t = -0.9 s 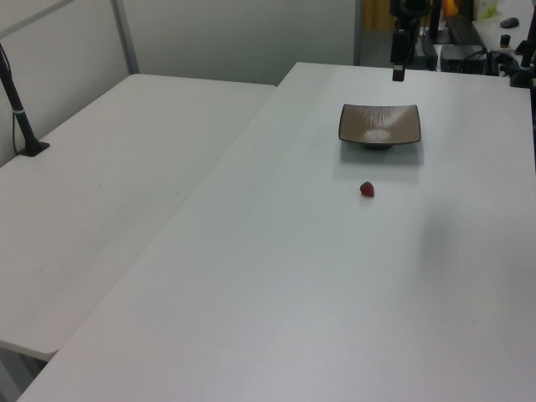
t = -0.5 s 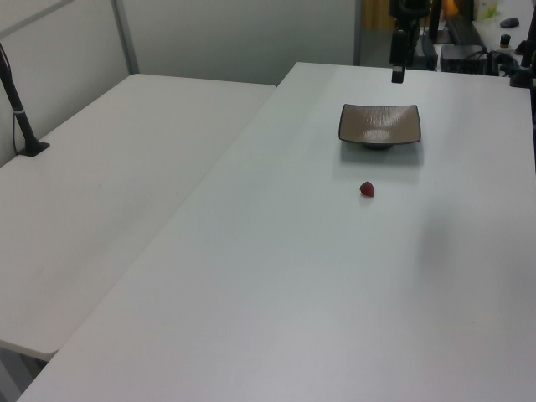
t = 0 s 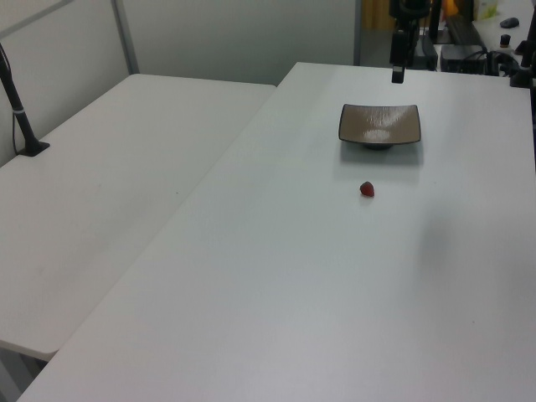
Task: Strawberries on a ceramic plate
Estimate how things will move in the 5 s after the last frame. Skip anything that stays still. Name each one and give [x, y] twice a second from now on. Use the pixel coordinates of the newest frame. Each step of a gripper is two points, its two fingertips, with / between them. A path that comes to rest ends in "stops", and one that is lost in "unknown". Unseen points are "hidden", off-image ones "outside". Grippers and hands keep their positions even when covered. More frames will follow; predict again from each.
red strawberry: [367, 189] [367, 189] [367, 189] [367, 189] [367, 189] [367, 189] [367, 189] [367, 189] [367, 188] [364, 178] [380, 133]
gripper: [407, 67]/[398, 83] [401, 76]/[408, 92] [397, 88]/[407, 104] [387, 114]/[395, 130] [378, 139]/[386, 156] [370, 160]/[377, 178] [367, 169]/[375, 187] [365, 180]/[374, 198] [367, 186]/[374, 198] [366, 181]/[370, 187] [381, 136]/[385, 143]

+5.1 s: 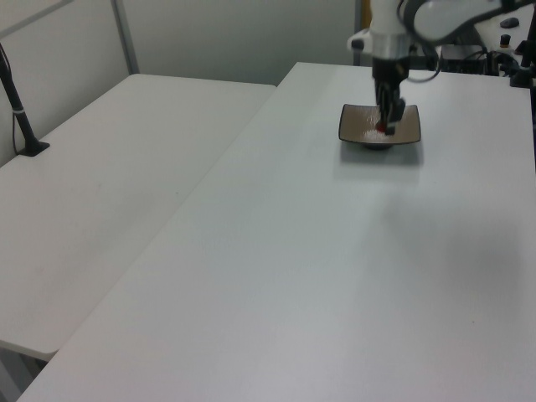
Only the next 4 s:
red strawberry: [383, 126] [401, 86] [405, 73] [393, 79] [377, 99] [370, 119] [376, 133] [385, 134] [381, 132]
gripper: [385, 129]/[389, 136] [405, 89]/[408, 94] [411, 74]/[413, 79] [398, 81]/[398, 86] [380, 101]/[379, 106] [371, 122]/[370, 127] [372, 116]/[371, 129] [385, 79]/[383, 93] [410, 48]/[403, 61]

